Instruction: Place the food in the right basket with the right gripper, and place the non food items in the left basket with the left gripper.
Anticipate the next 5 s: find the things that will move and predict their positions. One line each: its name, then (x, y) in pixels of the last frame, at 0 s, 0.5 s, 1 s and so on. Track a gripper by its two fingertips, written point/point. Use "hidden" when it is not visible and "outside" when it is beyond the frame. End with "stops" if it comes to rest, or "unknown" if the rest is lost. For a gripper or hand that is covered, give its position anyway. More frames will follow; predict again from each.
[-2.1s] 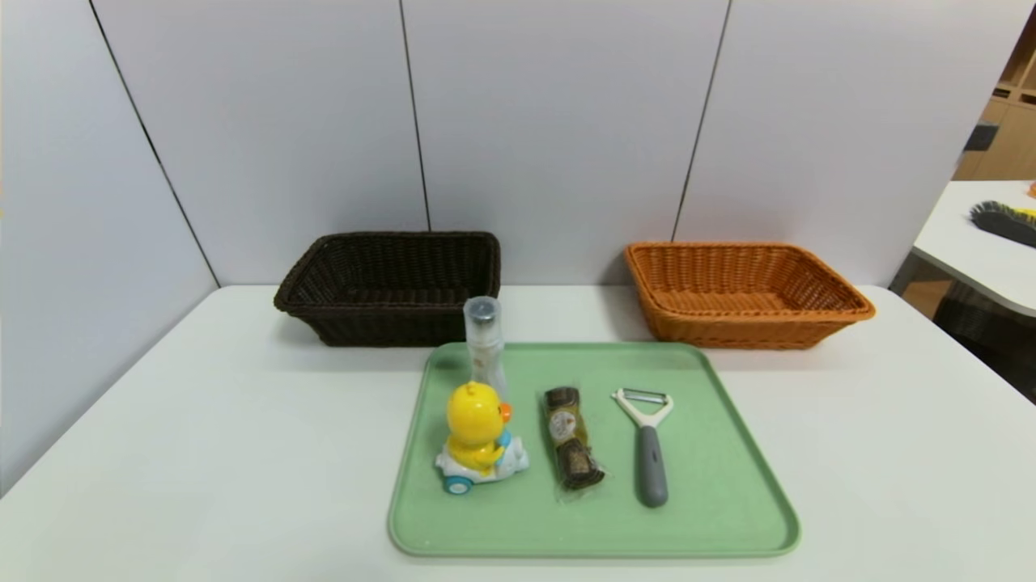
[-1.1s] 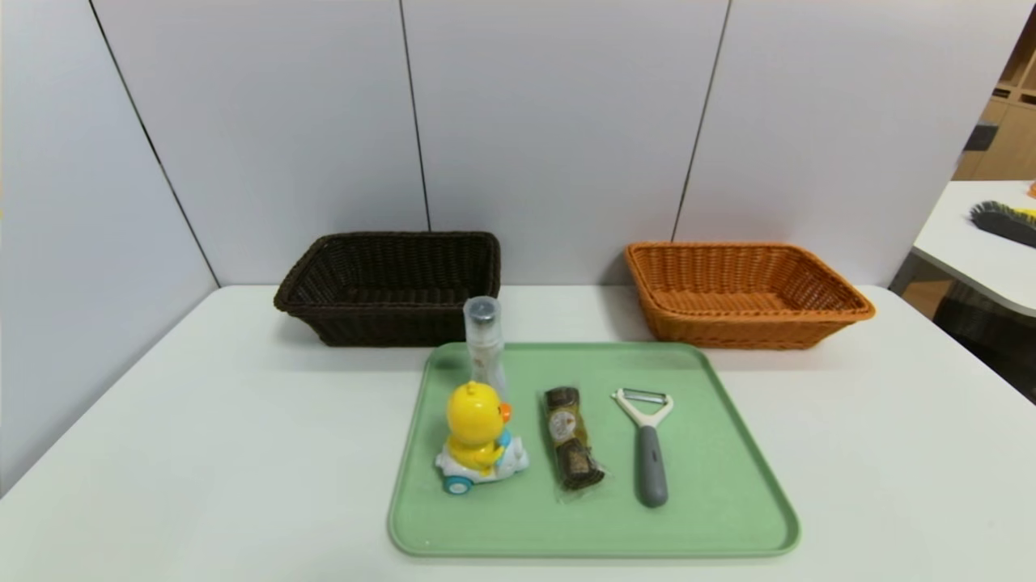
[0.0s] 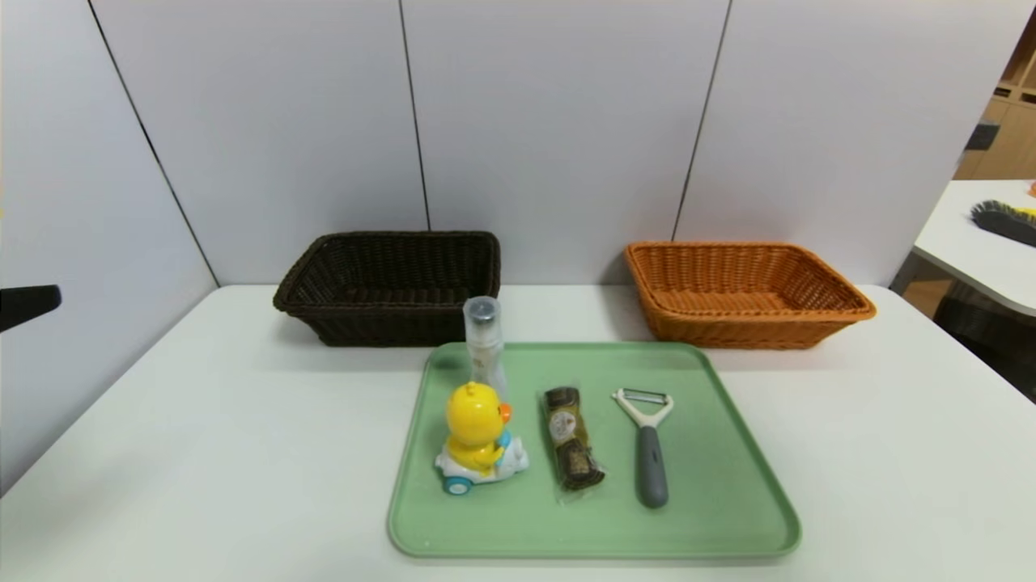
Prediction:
robot's left gripper: outside/(57, 291) (74, 335)/(183, 330) (146, 356)/(255, 357) (160, 367)/(267, 370) (162, 366)/(268, 369) stops
robot's right gripper: outside (754, 254)/(858, 253) (609, 354)/(714, 350) (566, 385)/(662, 381) (546, 405)/(634, 403) (540, 418)/(626, 414) (540, 428)/(624, 423) (538, 438)/(621, 429) (539, 440)/(622, 430) (558, 439)/(603, 433) (580, 435)/(588, 434)

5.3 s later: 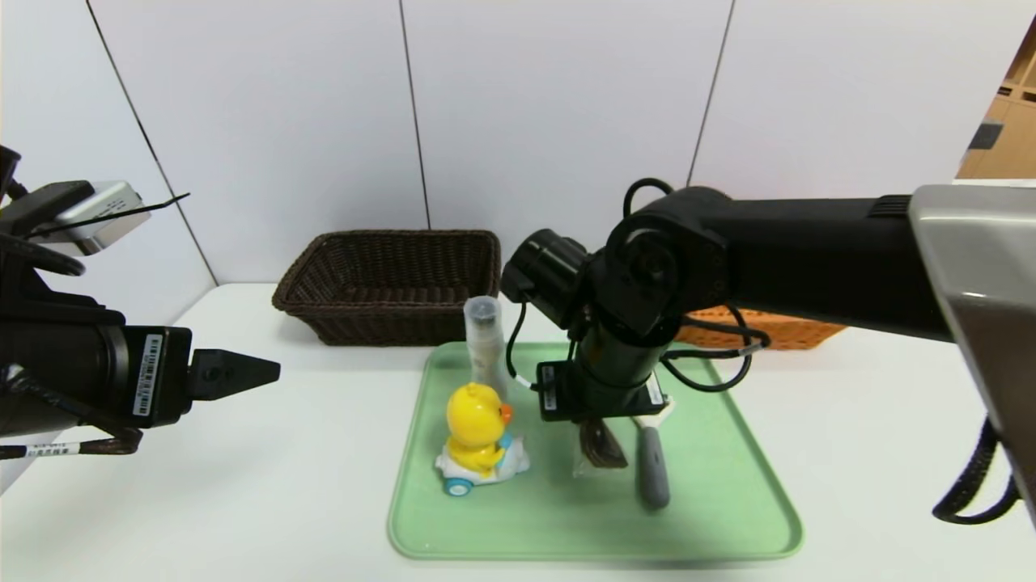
brown wrapped snack: (594, 427) (674, 322) (754, 217) (747, 243) (742, 268) (744, 277) (734, 288) stops
robot's left gripper: (168, 365)/(274, 368) (171, 383)/(276, 388) (188, 383)/(291, 388) (195, 379)/(296, 384) (201, 371)/(301, 375) (210, 356)/(309, 358) (220, 337)/(317, 338) (241, 332)/(335, 336) (291, 413)/(365, 445) (376, 427)/(419, 505) (425, 402)/(465, 476)
robot's right gripper: (581, 419)/(589, 419) (626, 281)/(635, 281) (743, 201)/(750, 203) (745, 227)/(751, 230) (739, 254)/(745, 257) (744, 261)/(752, 265) (733, 256)/(776, 270) (719, 252)/(779, 267) (732, 185)/(807, 201) (789, 114)/(875, 134) (853, 56)/(945, 86)

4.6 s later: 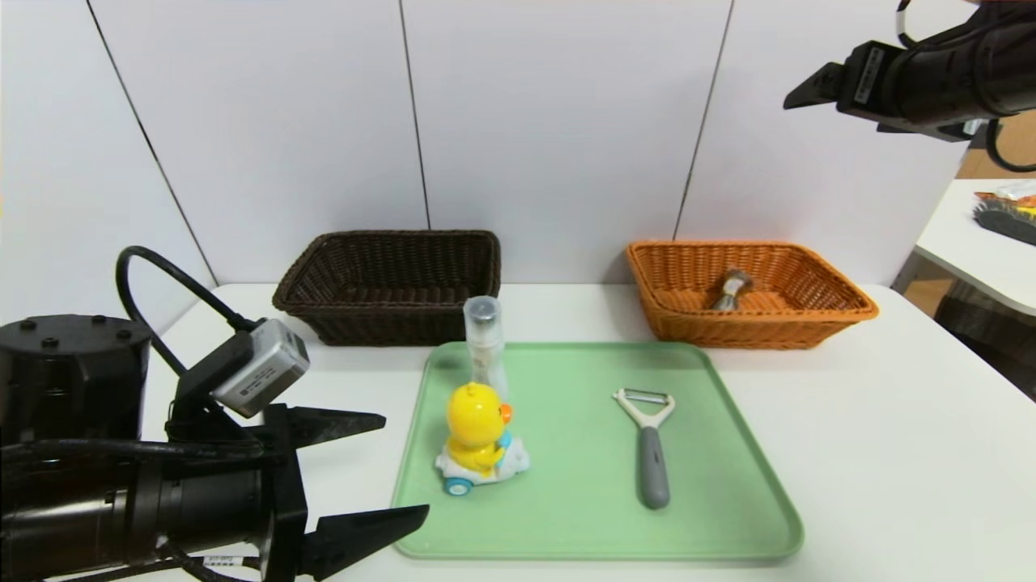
robot's left gripper: (386, 425)/(427, 506) (431, 398)/(471, 467) (422, 405)/(460, 464) (428, 419)/(463, 483) (442, 419)/(472, 487) (447, 420)/(477, 485) (453, 418)/(483, 484) (468, 421)/(498, 489) (473, 417)/(502, 482) stops
robot's right gripper: (802, 102)/(889, 123) (866, 47)/(959, 79) (896, 25)/(995, 48) (884, 35)/(981, 57) (884, 36)/(980, 58) (888, 34)/(985, 57) (882, 42)/(979, 64) (878, 47)/(973, 69) (877, 52)/(973, 74) (875, 55)/(970, 76) (871, 61)/(965, 81)

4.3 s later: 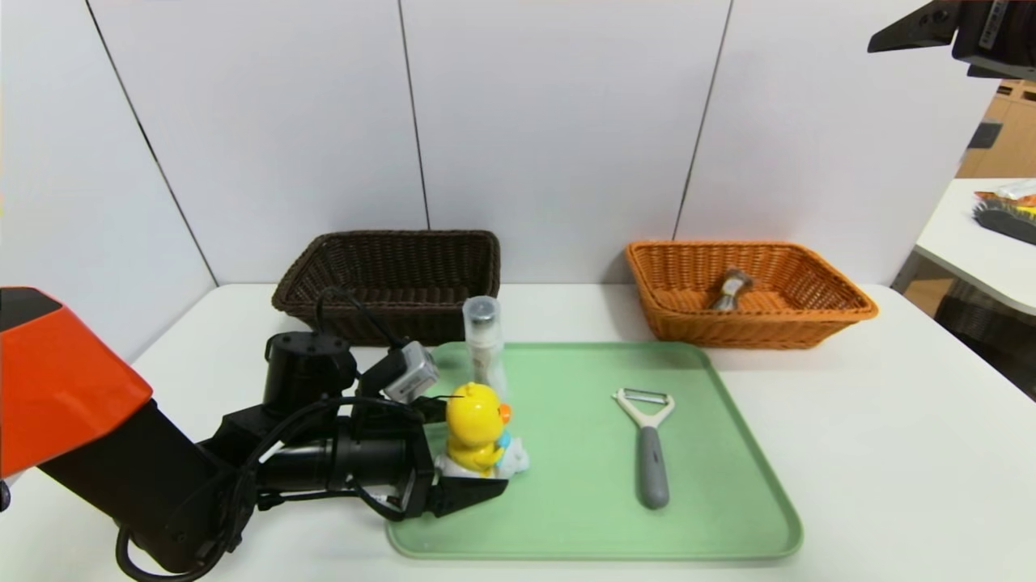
yellow duck toy: (479, 440) (479, 440) (479, 440) (479, 440) (479, 440) (479, 440) (480, 439) (480, 439) (478, 438) (469, 428) (451, 391)
robot's left gripper: (475, 419)/(505, 483) (477, 419)/(507, 484) (483, 418)/(513, 484) (483, 418)/(513, 484) (487, 407)/(517, 474) (485, 418)/(515, 486) (489, 428)/(507, 470) (490, 433)/(504, 465) (484, 432)/(498, 459) (479, 424)/(493, 453) (460, 378)/(477, 405)
robot's right gripper: (876, 53)/(972, 74) (873, 59)/(968, 79) (869, 63)/(963, 83) (865, 66)/(959, 85) (863, 66)/(957, 86) (862, 66)/(955, 86) (859, 69)/(951, 89) (856, 76)/(948, 95) (857, 81)/(950, 100) (863, 79)/(956, 99) (860, 90)/(953, 110)

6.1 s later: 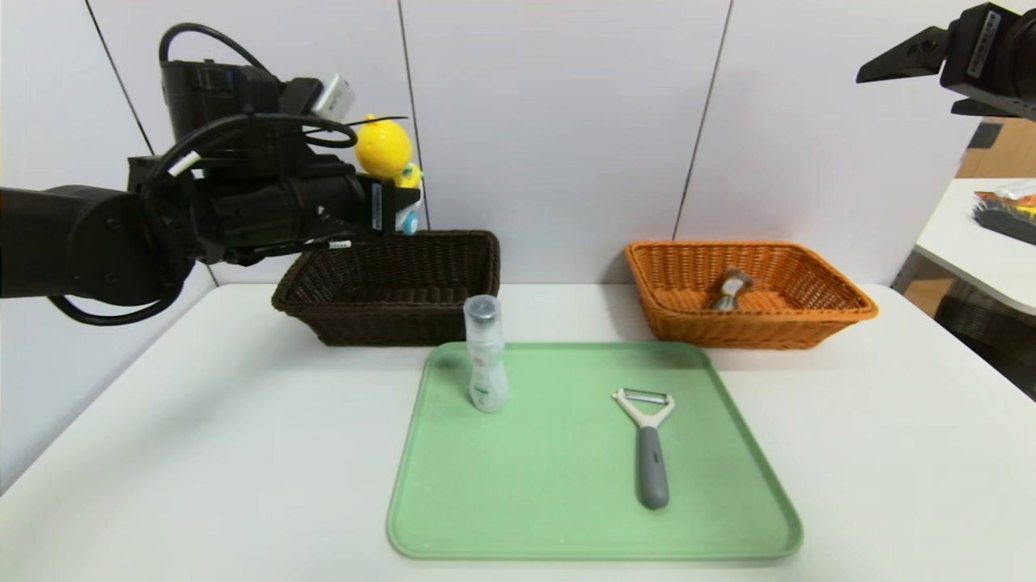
yellow duck toy: (387, 175) (380, 206) (374, 235) (372, 253) (373, 263) (392, 273) (416, 286) stops
robot's left gripper: (386, 192)/(414, 196) (374, 230)/(399, 234) (369, 249)/(393, 253) (367, 267)/(389, 270) (369, 272)/(392, 275) (363, 272)/(399, 277) (350, 216)/(402, 224) (337, 231)/(401, 249) (360, 298)/(421, 336) (409, 313)/(468, 356) (438, 334)/(497, 377)
robot's right gripper: (865, 82)/(955, 110) (876, 80)/(962, 114) (885, 83)/(967, 120) (878, 83)/(956, 121) (872, 90)/(949, 126) (867, 91)/(943, 126) (865, 94)/(940, 132) (865, 96)/(940, 135) (863, 101)/(939, 139) (860, 134)/(939, 159) (850, 185)/(931, 182)

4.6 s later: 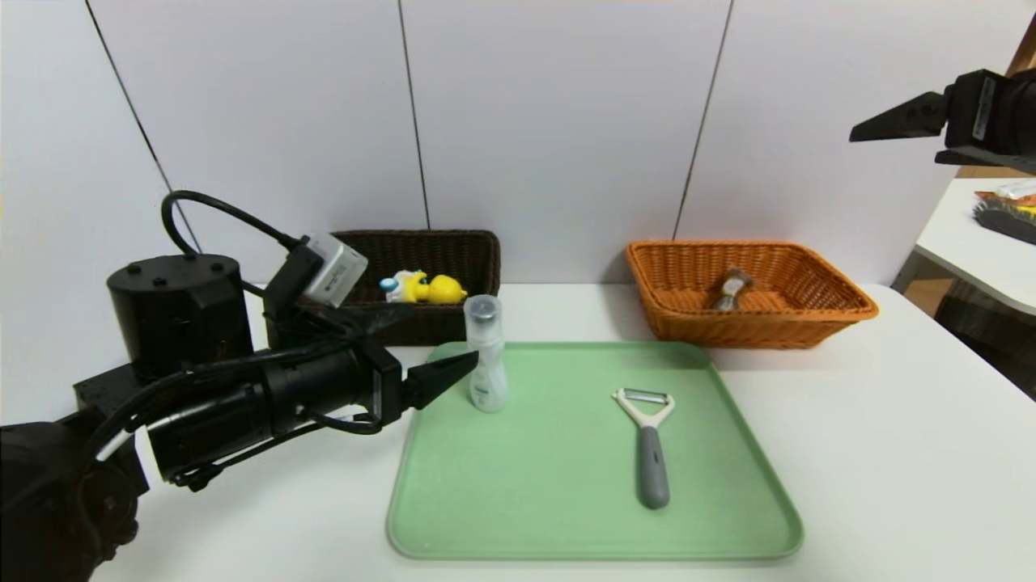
white bottle with clear cap: (486, 354) (486, 354) (486, 354) (486, 354) (486, 354) (486, 354) (486, 354) (486, 354) (486, 354) (478, 341) (469, 327)
robot's left gripper: (418, 316)/(477, 357) (444, 333)/(503, 376) (458, 337)/(518, 380) (454, 338)/(515, 374) (459, 339)/(519, 374) (466, 337)/(525, 369) (471, 341)/(529, 372) (478, 340)/(535, 370) (489, 342)/(527, 362) (495, 340)/(515, 349) (481, 314)/(503, 324)
robot's right gripper: (857, 145)/(939, 162) (849, 187)/(931, 184) (864, 183)/(947, 182) (866, 184)/(949, 183) (868, 184)/(952, 183) (870, 183)/(954, 182) (879, 182)/(964, 182) (886, 190)/(972, 190) (887, 192)/(973, 192) (886, 194)/(972, 194) (883, 199)/(969, 200)

